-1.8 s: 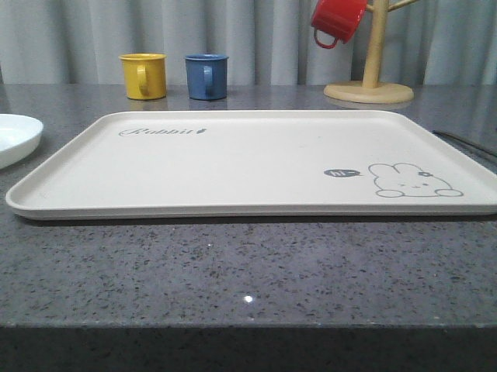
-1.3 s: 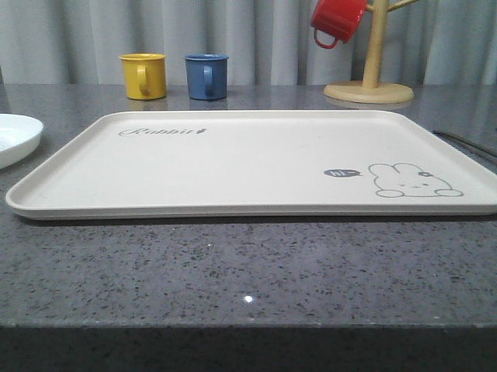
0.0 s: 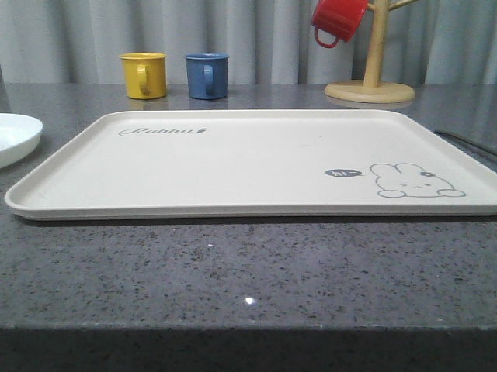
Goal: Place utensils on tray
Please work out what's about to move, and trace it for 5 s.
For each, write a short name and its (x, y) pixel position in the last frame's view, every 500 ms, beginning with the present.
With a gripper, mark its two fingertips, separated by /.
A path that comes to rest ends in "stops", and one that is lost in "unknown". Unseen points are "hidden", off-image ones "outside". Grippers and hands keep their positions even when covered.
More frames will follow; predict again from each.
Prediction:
white round plate: (16, 139) (16, 139) (16, 139) (15, 139) (15, 139) (14, 139) (20, 89) (77, 53) (155, 100) (169, 141) (172, 154)
robot's left gripper: outside outside outside outside outside outside outside (100, 16)/(101, 16) (228, 90)/(229, 90) (231, 143)/(232, 143) (234, 147)/(255, 159)

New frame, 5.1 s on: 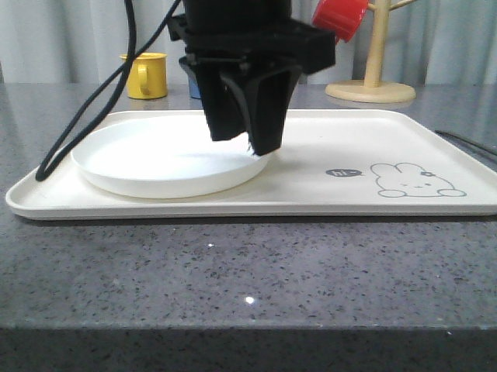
metal fork: (471, 144) (471, 144) (471, 144) (471, 144) (471, 144) (471, 144) (471, 144) (471, 144) (471, 144) (471, 144) (472, 130)
robot's left gripper: (241, 129)/(263, 140) (166, 5)/(166, 5) outside outside outside outside stops
robot's right gripper: outside outside outside outside outside outside outside outside outside (495, 159)/outside outside

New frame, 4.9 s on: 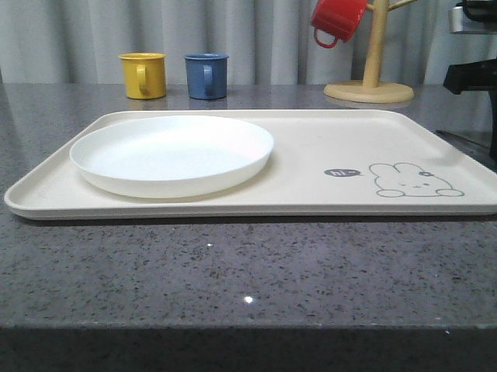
metal fork: (471, 144) (478, 75) (403, 113) (328, 150) (312, 158) stops
robot's right gripper: outside outside (356, 86)/(363, 86) (316, 142)/(323, 142) (301, 143)/(329, 144) (318, 44)/(356, 47) outside outside outside outside outside

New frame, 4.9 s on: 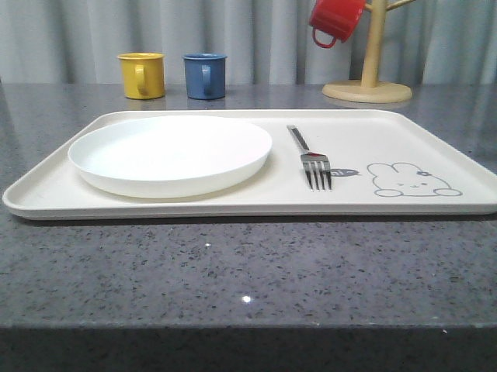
metal spoon: hidden hidden hidden hidden hidden hidden hidden hidden hidden (469, 93) (434, 154)
robot's right gripper: outside (421, 114)/(439, 115) (375, 158)/(391, 159) (365, 149)/(396, 151) (441, 69)/(480, 66) outside outside outside outside (464, 87)/(472, 87) (417, 137)/(425, 137)

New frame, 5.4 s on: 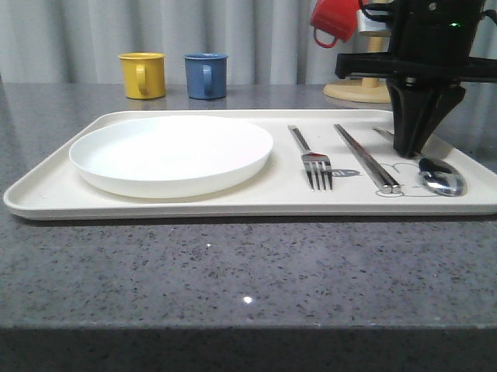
robot's right gripper: (412, 147)/(420, 147) (395, 61)/(433, 63) outside outside outside outside outside outside outside outside outside

